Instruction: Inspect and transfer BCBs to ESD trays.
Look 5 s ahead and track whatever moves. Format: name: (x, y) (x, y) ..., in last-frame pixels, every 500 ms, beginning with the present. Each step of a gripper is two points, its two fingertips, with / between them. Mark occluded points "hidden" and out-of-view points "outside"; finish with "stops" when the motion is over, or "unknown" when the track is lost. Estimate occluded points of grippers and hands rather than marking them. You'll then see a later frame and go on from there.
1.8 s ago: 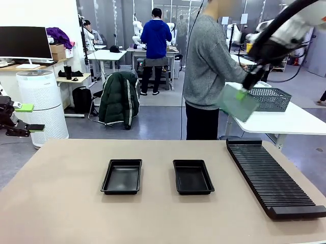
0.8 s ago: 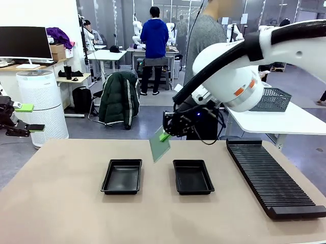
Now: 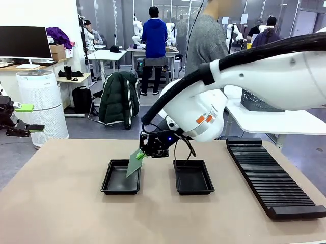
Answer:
green circuit board: (134, 163) (126, 167) (122, 170) (119, 172) (119, 173) (119, 174) (121, 175) (123, 178) stops
robot's right gripper: (138, 157)/(138, 157) (128, 162)/(128, 162) (124, 165)/(124, 165) (122, 167)/(122, 167) (122, 169)/(122, 169) (123, 170)/(120, 168) (128, 172)/(117, 164) (134, 168)/(116, 158) (136, 158)/(114, 149) (141, 149)/(118, 144) (148, 144)/(124, 141)

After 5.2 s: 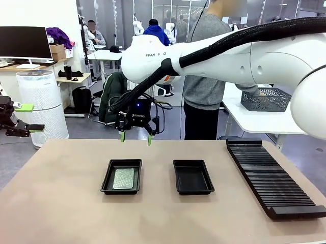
robot's left gripper: (33, 110)/(44, 127) (33, 110)/(44, 127) (33, 110)/(44, 127) (33, 110)/(44, 127) (58, 110)/(57, 128) (89, 123)/(75, 136) (109, 145)/(89, 152) (112, 159)/(90, 161) (115, 170)/(93, 170) (116, 172)/(97, 171) (114, 175)/(99, 174)
robot's right gripper: (148, 144)/(124, 141) (148, 144)/(124, 141) (148, 144)/(124, 141) (148, 144)/(124, 141) (148, 142)/(124, 136) (162, 150)/(139, 140) (168, 150)/(146, 140) stops

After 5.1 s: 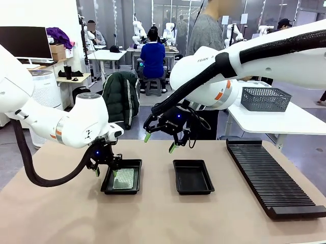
green circuit board: (124, 179) (123, 179) (122, 179) (120, 180) (110, 180) (87, 181) (66, 182) (55, 183) (44, 184) stops
black plastic tray: (122, 177) (122, 177) (121, 177) (119, 178) (108, 178) (83, 179) (62, 180) (49, 181) (37, 182) stops
robot's left gripper: (114, 176)/(99, 175) (110, 176)/(103, 176) (107, 173)/(107, 173) (106, 174)/(105, 174) (96, 175)/(95, 175) (70, 178)/(70, 178) (44, 176)/(44, 176) (26, 176)/(25, 176) (26, 177)/(15, 178) (28, 177)/(12, 179) (30, 170)/(5, 173)

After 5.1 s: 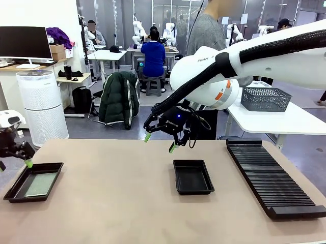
robot's left gripper: (29, 166)/(4, 169) (24, 141)/outside (23, 132)/outside stops

